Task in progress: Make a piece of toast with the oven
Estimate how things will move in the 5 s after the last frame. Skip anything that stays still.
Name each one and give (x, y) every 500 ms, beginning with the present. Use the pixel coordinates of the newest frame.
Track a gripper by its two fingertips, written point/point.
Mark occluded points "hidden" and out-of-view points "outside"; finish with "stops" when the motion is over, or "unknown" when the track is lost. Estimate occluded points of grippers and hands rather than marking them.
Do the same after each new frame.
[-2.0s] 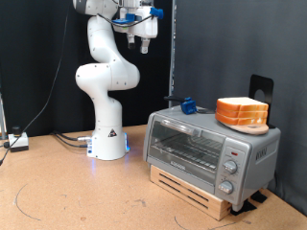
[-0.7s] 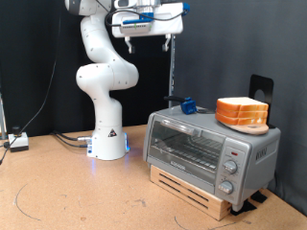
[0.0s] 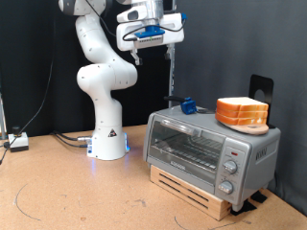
glass oven door with handle: (184, 150) (184, 150) (184, 150) (184, 150) (184, 150) (184, 150) (181, 153) (175, 159) (170, 166) (168, 169) (166, 173)
gripper: (141, 64)/(166, 59) (146, 70)/(167, 63) (152, 89)/(173, 80) (157, 93)/(178, 85) (154, 107)/(173, 99) (152, 128)/(170, 120) (147, 133)/(167, 125) (130, 141)/(152, 135) (118, 155)/(142, 150) (128, 165)/(154, 159) (124, 173)/(150, 168)

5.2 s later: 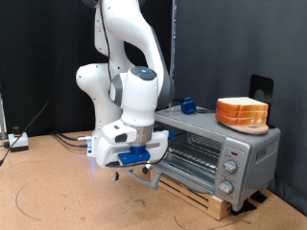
glass oven door with handle: (165, 176) (162, 187) (160, 193) stops
gripper: (118, 178)/(144, 173) (108, 193)/(135, 189) (106, 200)/(132, 196) (105, 198)/(132, 192) (117, 178)/(140, 163) (121, 156)/(143, 140) (137, 145)/(153, 125) (155, 120)/(159, 101) (168, 102)/(162, 88) (170, 76)/(160, 67) (165, 57)/(155, 49)

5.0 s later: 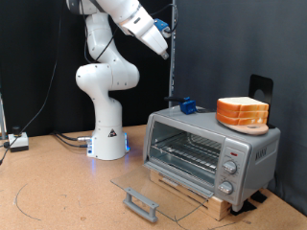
gripper: (165, 57)/(155, 49) (170, 53)/(157, 49) (180, 62)/(168, 60) (182, 69)/(171, 66) (186, 88)/(174, 82) (186, 99)/(173, 93) (190, 102)/(177, 96) (192, 106)/(180, 100) (194, 110)/(183, 103) (194, 111)/(184, 104) (192, 109)/(186, 106)

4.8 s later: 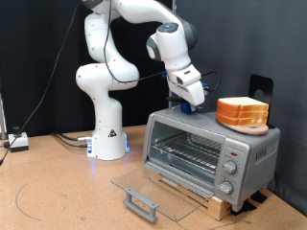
spatula with blue grip block: (189, 105) (189, 101) (188, 92) (178, 92) (161, 93) (154, 95) (163, 100) (168, 101) (179, 102) (185, 99) (190, 100)
gripper: (192, 109)/(186, 105) (192, 106)/(187, 103) (191, 93)/(185, 90) (180, 96)/(177, 93) (158, 96)/(157, 93) (152, 99)/(150, 96) (163, 104)/(161, 100) (168, 105)/(166, 101) (179, 106)/(176, 102) (185, 103)/(182, 99) (189, 104)/(186, 100)

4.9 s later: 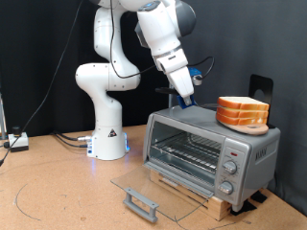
spatula with blue grip block: (188, 99) (199, 103) (207, 104) (211, 103) (212, 96) (204, 92) (182, 92) (155, 92) (127, 90) (126, 97) (109, 120)
slice of bread: (243, 103) (243, 103) (243, 102) (243, 103) (245, 95) (238, 88) (219, 89) (193, 88) (166, 87) (161, 94) (144, 119)
gripper: (188, 103)/(185, 99) (198, 106)/(195, 102) (207, 108)/(203, 105) (210, 107)/(206, 104) (211, 99)/(208, 95) (207, 95)/(203, 91) (185, 96)/(183, 91) (154, 95)/(153, 90) (125, 94)/(127, 89) (125, 101)/(122, 98) (108, 125)/(106, 119)

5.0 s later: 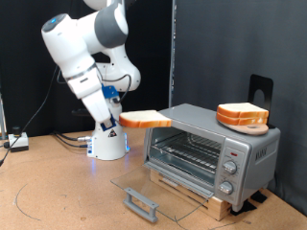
spatula with blue grip block: (109, 120) (106, 131) (114, 142) (137, 139) (149, 138) (162, 136) (158, 138) (150, 140) (152, 140) (156, 143) (144, 144)
slice of bread: (144, 119) (140, 130) (145, 144) (165, 141) (176, 142) (187, 142) (186, 144) (184, 145) (186, 145) (189, 146) (190, 147)
gripper: (108, 125)/(106, 119) (105, 136)/(102, 129) (113, 147)/(109, 141) (138, 143)/(132, 138) (155, 139)/(148, 135) (166, 139)/(159, 135) (161, 142)/(154, 138) (150, 144)/(144, 139) (153, 145)/(146, 140) (158, 148)/(152, 142) (149, 149)/(143, 144)

